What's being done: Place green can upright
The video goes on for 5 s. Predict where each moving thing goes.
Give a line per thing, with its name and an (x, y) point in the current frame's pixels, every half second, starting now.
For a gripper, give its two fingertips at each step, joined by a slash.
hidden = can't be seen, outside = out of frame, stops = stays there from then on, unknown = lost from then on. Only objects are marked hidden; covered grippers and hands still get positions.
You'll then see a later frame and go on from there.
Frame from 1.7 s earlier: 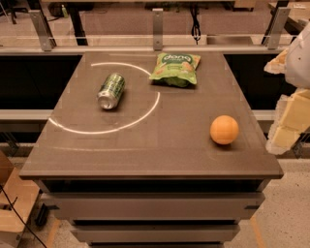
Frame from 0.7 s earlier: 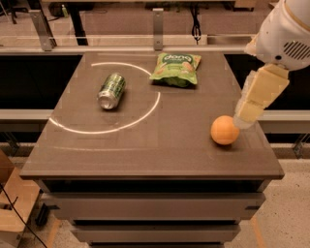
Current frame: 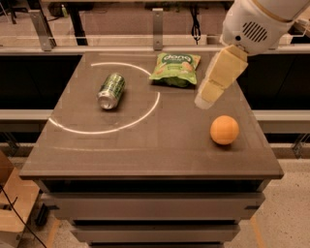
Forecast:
robot gripper: (201, 105)/(221, 42) (188, 100)/(211, 42) (165, 90)/(193, 42) (142, 80)/(175, 42) (131, 73)/(166, 42) (126, 78)/(164, 55) (112, 74)/(157, 63) (97, 70)/(147, 67) (81, 72)/(131, 69) (80, 75)/(130, 73) (84, 82)/(130, 80)

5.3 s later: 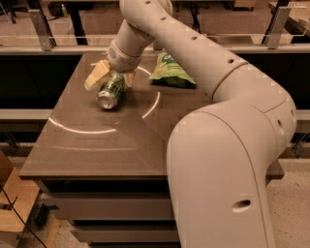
green can: (111, 91) (111, 93) (109, 90) (110, 83) (113, 75) (120, 68) (123, 66) (122, 68) (120, 70) (120, 74) (118, 75)
robot gripper: (88, 87)/(129, 85) (95, 87)/(124, 84) (97, 81)/(119, 78) (96, 73)/(117, 68) (99, 61)/(115, 54) (105, 57)/(118, 44) (107, 56)/(119, 38) (106, 58)/(117, 40) (105, 62)/(116, 43) (106, 66)/(119, 47) (104, 66)/(118, 49)

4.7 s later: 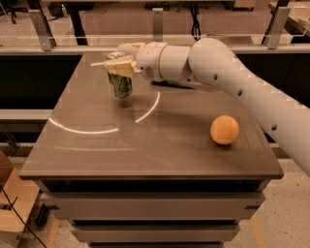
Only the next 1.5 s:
green can: (120, 75) (118, 76) (118, 81) (119, 86)
robot gripper: (106, 66)/(119, 48) (104, 67)/(118, 49) (100, 75)/(126, 45) (96, 83)/(135, 40)

